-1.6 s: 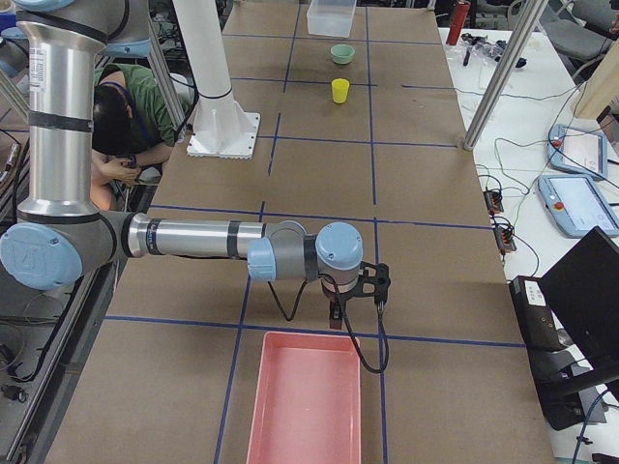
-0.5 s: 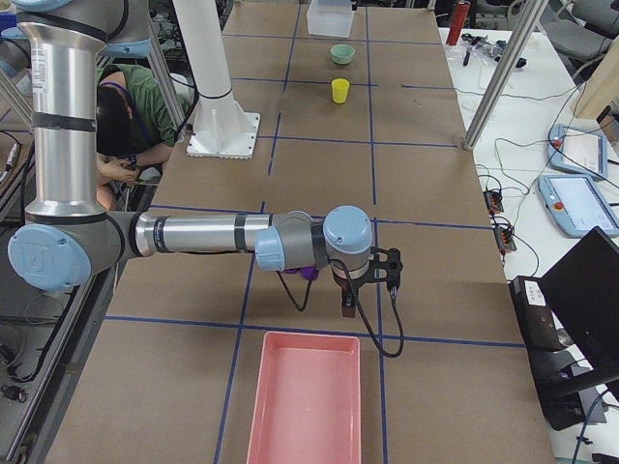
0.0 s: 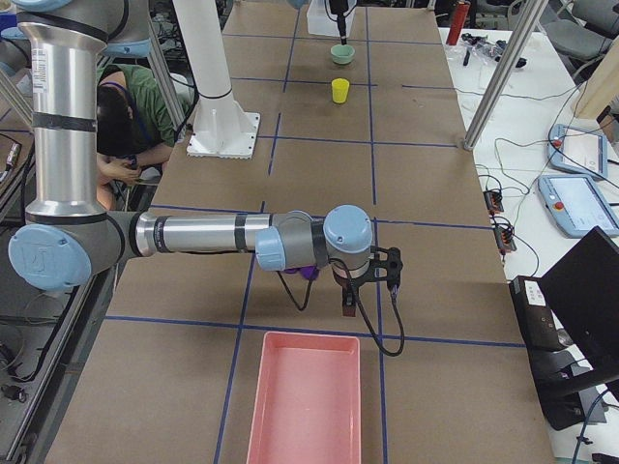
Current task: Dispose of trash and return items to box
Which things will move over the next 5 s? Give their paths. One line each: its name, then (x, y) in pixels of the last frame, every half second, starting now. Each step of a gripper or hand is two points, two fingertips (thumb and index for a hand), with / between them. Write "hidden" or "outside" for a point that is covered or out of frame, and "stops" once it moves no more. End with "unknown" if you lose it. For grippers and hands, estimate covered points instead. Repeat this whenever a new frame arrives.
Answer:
yellow cup: (339, 91) (339, 91) (339, 91) (339, 89) (338, 86) (342, 73) (355, 46) (367, 19) hidden hidden hidden
purple cloth: (299, 257) (299, 257) (299, 257) (299, 257) (299, 257) (299, 257) (299, 257) (299, 257) (300, 257) (301, 256) (310, 227)
robot's left gripper: (343, 45)/(343, 51) (343, 69)/(345, 77) (337, 81)/(338, 90) (336, 87)/(336, 94) (336, 89)/(336, 90) (340, 71)/(340, 72) (352, 47)/(352, 48) (370, 15)/(370, 15) outside outside outside
robot's right gripper: (353, 275)/(351, 309) (353, 275)/(351, 309) (353, 276)/(351, 310) (352, 276)/(349, 310) (351, 276)/(348, 310) (351, 252)/(346, 284) (329, 238)/(325, 264) (308, 240)/(305, 264) (308, 245)/(305, 264) (308, 248)/(308, 250) (315, 222)/(315, 224)

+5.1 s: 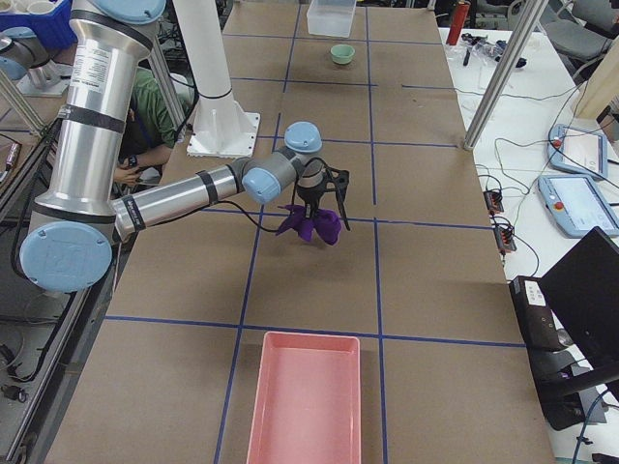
yellow cup: hidden hidden (334, 2) (334, 4) (333, 12) (332, 19) stops
purple cloth: (311, 223) (318, 218) (324, 215) (326, 226) (324, 242) (322, 255) (319, 264) (317, 282) (316, 301) (321, 349) (324, 390)
hand on the left: (129, 162)/(139, 169) (125, 172)/(133, 181) (122, 182)/(128, 192) outside (105, 189)/(115, 201) (105, 190)/(114, 201) (104, 190)/(113, 201) (104, 194)/(114, 204) (104, 197)/(115, 206) (102, 196)/(112, 207) (101, 195)/(109, 208)
hand on the right: (119, 177)/(129, 187) (116, 175)/(123, 187) (113, 174)/(117, 187) (105, 172)/(107, 185) (108, 178)/(114, 192) (111, 184)/(120, 197) (112, 187)/(121, 201) (111, 186)/(119, 201) (110, 186)/(117, 201) stops
robot's left gripper: outside outside (332, 3)/(332, 4) (332, 7)/(333, 8) (332, 15)/(332, 15) (331, 21)/(331, 21) (333, 17)/(332, 22) (346, 4)/(344, 10) (354, 0)/(352, 7) (354, 17)/(352, 23) (352, 23)/(350, 30)
robot's right gripper: (315, 218)/(315, 220) (318, 201)/(318, 203) (329, 202)/(329, 204) (333, 213)/(333, 214) (330, 231)/(330, 233) (327, 245)/(327, 247) (326, 250)/(326, 252) (325, 263)/(325, 266) (323, 288)/(323, 290) (328, 328)/(328, 331) (338, 374)/(339, 385)

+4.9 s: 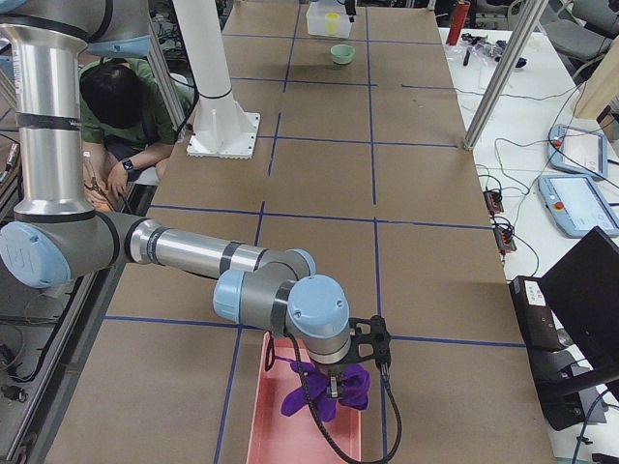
pale green bowl: (342, 54) (342, 54) (342, 54) (341, 53) (335, 51) (333, 41) (337, 28) (344, 12) hidden hidden hidden
robot's left gripper: (352, 22)/(350, 29) (347, 35)/(345, 42) (342, 47)/(340, 54) (340, 54)/(340, 55) (334, 54)/(334, 54) (332, 44)/(332, 44) (335, 34)/(335, 34) (343, 14)/(343, 14) (348, 0)/(348, 0) outside outside
robot's right gripper: (337, 372)/(338, 379) (341, 362)/(344, 397) (349, 336)/(349, 379) (356, 298)/(353, 338) (357, 288)/(356, 327) (344, 288)/(344, 324) (344, 296)/(347, 330) (352, 287)/(353, 321) (354, 276)/(355, 310) (355, 271)/(355, 305) (355, 271)/(356, 305)

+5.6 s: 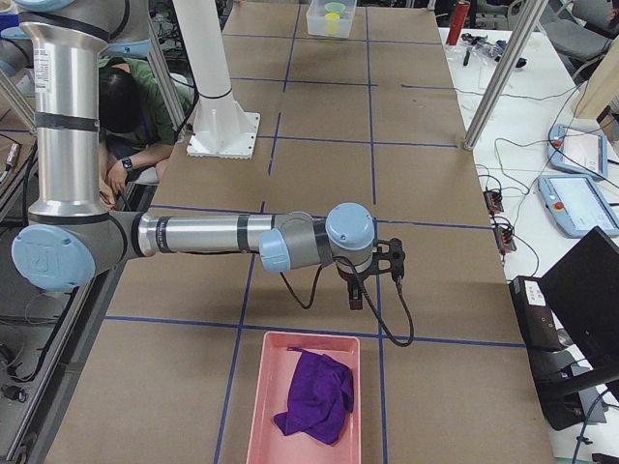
robot's left gripper: outside outside outside outside outside outside/(348, 5) stops

